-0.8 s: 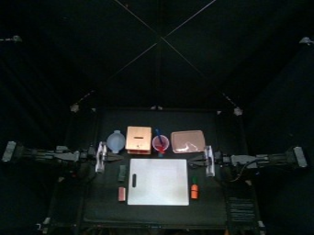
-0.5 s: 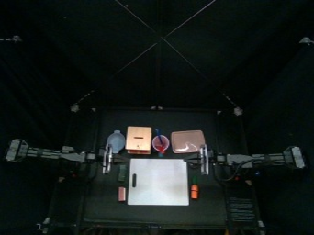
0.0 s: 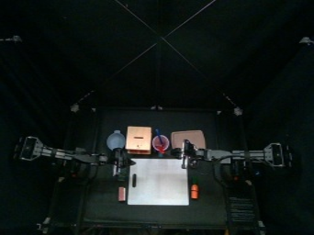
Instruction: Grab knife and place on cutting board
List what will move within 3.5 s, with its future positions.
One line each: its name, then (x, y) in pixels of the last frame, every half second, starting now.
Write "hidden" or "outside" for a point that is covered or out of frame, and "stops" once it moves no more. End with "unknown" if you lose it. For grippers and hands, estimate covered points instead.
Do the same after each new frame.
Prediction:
red plastic knife: (160, 149) (160, 149) (161, 148) (163, 146) (168, 146) (175, 148) (167, 160) (161, 163)
blue plastic utensil: (159, 137) (159, 137) (158, 138) (156, 141) (155, 143) stops
robot's right gripper: (171, 153) (164, 153) (162, 151) (162, 149) (167, 146) (181, 147) (173, 158) (166, 162)

